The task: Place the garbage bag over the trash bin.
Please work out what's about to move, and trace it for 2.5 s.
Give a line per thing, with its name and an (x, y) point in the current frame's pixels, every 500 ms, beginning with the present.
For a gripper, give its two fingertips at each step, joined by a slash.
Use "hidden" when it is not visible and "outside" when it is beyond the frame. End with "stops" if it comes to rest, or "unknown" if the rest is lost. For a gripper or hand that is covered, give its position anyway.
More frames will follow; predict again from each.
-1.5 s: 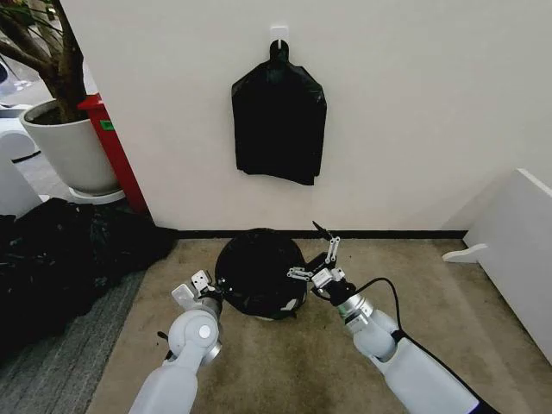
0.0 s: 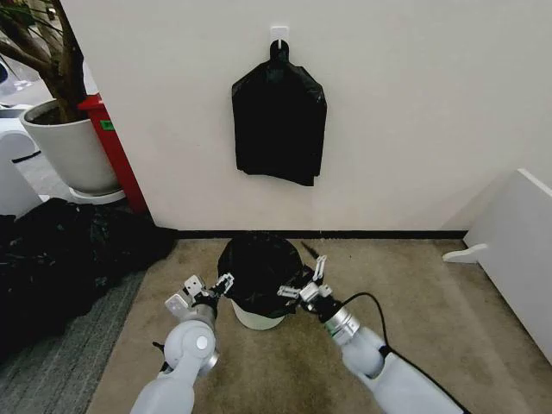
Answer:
robot's left gripper: (208, 290)/(229, 272) (212, 288)/(231, 269) (211, 285)/(230, 266) (199, 261)/(220, 242) (173, 222)/(211, 219) (190, 228)/(227, 224)
robot's right gripper: (297, 247)/(270, 269) (278, 255)/(254, 279) (267, 265)/(248, 290) (278, 250)/(252, 275) (386, 212)/(348, 214) (440, 233)/(398, 235)

